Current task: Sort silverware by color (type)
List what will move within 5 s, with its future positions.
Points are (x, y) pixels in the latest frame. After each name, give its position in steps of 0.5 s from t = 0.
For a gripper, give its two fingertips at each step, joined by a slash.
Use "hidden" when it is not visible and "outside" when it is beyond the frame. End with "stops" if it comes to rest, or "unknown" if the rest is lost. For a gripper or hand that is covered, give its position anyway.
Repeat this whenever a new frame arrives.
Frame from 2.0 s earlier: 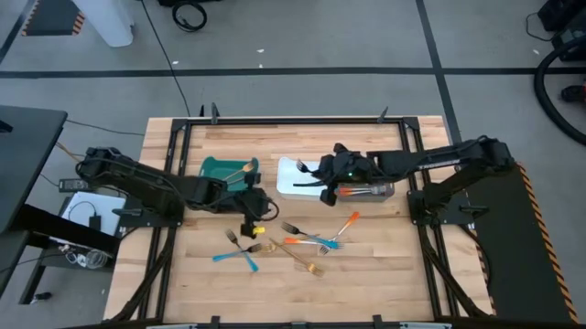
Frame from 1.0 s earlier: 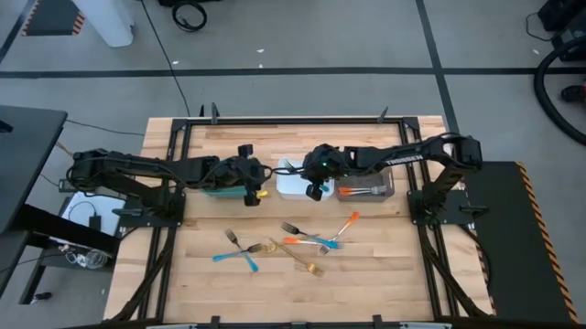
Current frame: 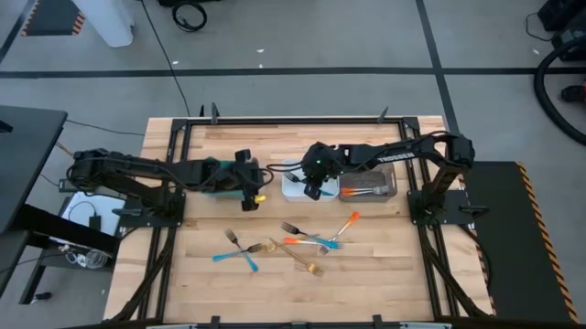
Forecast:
robot's left gripper: (266, 176)/(267, 183) (256, 197)/(258, 204) (244, 214)/(245, 221) (241, 222)/(242, 230) (241, 223)/(244, 230) (245, 238)/(247, 245) (239, 249)/(240, 256) (237, 254)/(239, 260) (234, 256)/(235, 263) (235, 249)/(236, 256) (236, 251)/(238, 258)
robot's right gripper: (302, 182)/(304, 177) (297, 179)/(299, 173) (291, 188)/(293, 182) (292, 205)/(294, 198) (289, 215)/(290, 208) (291, 214)/(293, 208) (292, 215)/(294, 208) (293, 215)/(294, 208) (293, 216)/(294, 209) stops

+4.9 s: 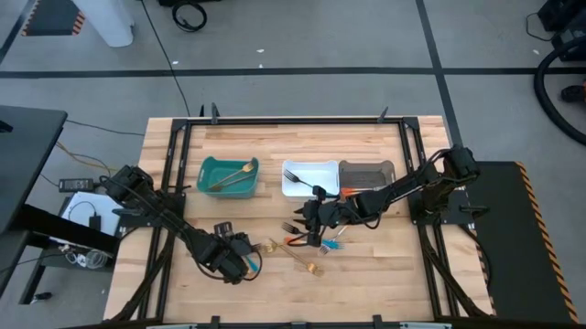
black fork with blue handle: (238, 252) (238, 252) (235, 249) (249, 229) (263, 210) (277, 190) (292, 182) (301, 176) (303, 179) (306, 187) (309, 193)
robot's left gripper: (236, 249)/(237, 256) (236, 251)/(237, 255) (234, 251)/(234, 252) (230, 245)/(230, 245) (251, 214)/(251, 215) (280, 188)/(280, 189) (299, 176)/(299, 176) (308, 170)/(308, 171) (305, 178)/(305, 179) (303, 179)/(305, 184) (311, 199)/(309, 206)
robot's right gripper: (293, 220)/(294, 213) (293, 221)/(294, 213) (293, 220)/(294, 213) (293, 220)/(294, 213) (298, 225)/(300, 219) (306, 234)/(307, 227) (314, 238)/(315, 231) (331, 231)/(334, 224) stops

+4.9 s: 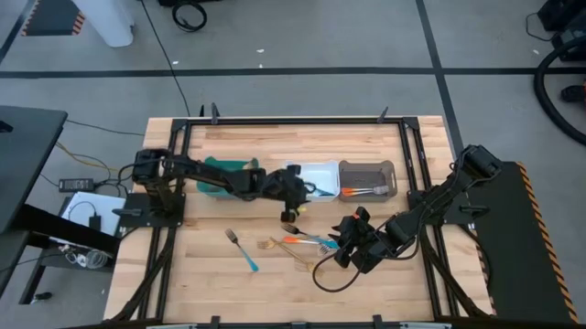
gold fork: (298, 258) (298, 258) (298, 258) (298, 258) (298, 258) (298, 258) (297, 257) (297, 256) (297, 255) (294, 243) (291, 230)
robot's left gripper: (310, 193)/(310, 200) (308, 215)/(306, 222) (302, 225)/(300, 232) (277, 235)/(275, 242) (275, 239)/(274, 246) (293, 252)/(290, 260) (301, 256)/(298, 263) (298, 257)/(296, 262) (295, 257)/(295, 258) (300, 245)/(299, 246) (295, 237)/(295, 238)

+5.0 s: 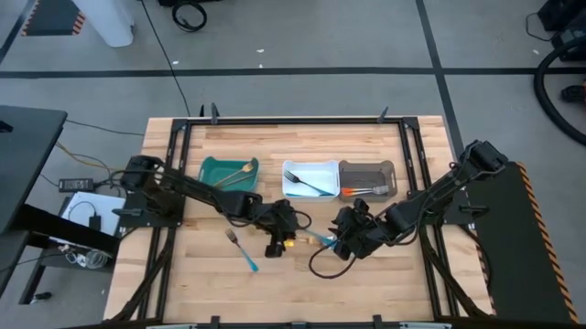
gold fork: (291, 230) (269, 214) (247, 198) (241, 189) (234, 180) stops
robot's left gripper: (295, 237)/(295, 238) (282, 214)/(282, 215) (265, 198)/(265, 200) (249, 179)/(250, 181) (238, 170)/(239, 172) (234, 169)/(234, 170) (230, 174)/(231, 175) (235, 170)/(238, 177) (245, 180)/(248, 189) (253, 197)/(255, 206) (258, 212)/(258, 222)
robot's right gripper: (330, 229)/(332, 223) (329, 225)/(332, 219) (326, 224)/(329, 217) (322, 222)/(323, 215) (322, 216)/(324, 208) (321, 215)/(323, 208) (320, 216)/(322, 209) (320, 216)/(322, 209) (320, 217)/(322, 209) (319, 216)/(321, 209) (312, 227)/(314, 220)

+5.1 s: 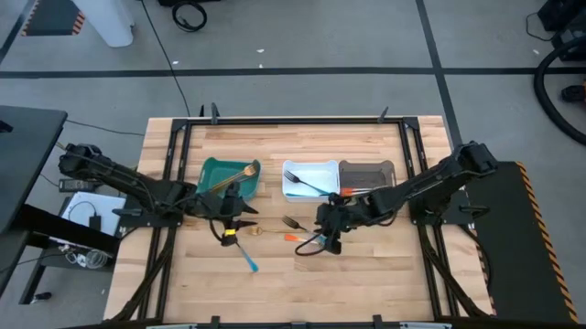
black fork with blue handle: (309, 231) (309, 231) (309, 231) (309, 231) (311, 226) (312, 223) stops
silver fork with orange handle: (341, 230) (341, 230) (341, 230) (341, 230) (342, 229) (352, 229) (362, 228) hidden hidden hidden (370, 186)
robot's right gripper: (314, 231)/(315, 224) (334, 233)/(334, 226) (340, 233)/(338, 227) (339, 234)/(337, 230) (341, 231)/(341, 230) (352, 236)/(352, 235) (360, 241)/(360, 240) (368, 221)/(367, 221) (362, 205)/(361, 204) (362, 191)/(362, 190) (368, 179)/(369, 178)

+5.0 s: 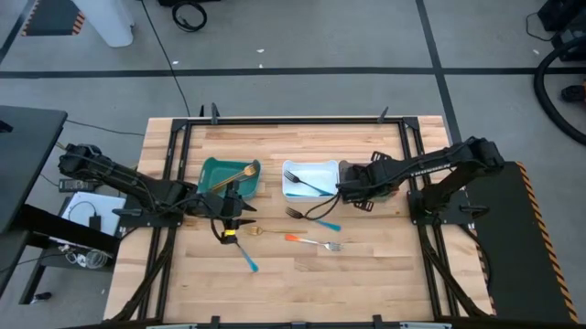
robot's left gripper: (257, 211)/(256, 221) (256, 211)/(256, 221) (256, 211)/(256, 221) (256, 211)/(256, 221) (256, 212)/(256, 222) (255, 214)/(254, 224) (254, 220)/(253, 230) (252, 224)/(253, 232) (253, 238)/(253, 246) (254, 238)/(254, 247) (259, 241)/(259, 250)
robot's right gripper: (368, 179)/(369, 178) (368, 174)/(368, 173) (365, 178)/(366, 178) (364, 183)/(367, 178) (358, 182)/(363, 176) (343, 180)/(347, 175) (328, 192)/(332, 186) (321, 198)/(324, 192) (313, 218)/(313, 210) (311, 230)/(311, 223) (308, 237)/(307, 230)

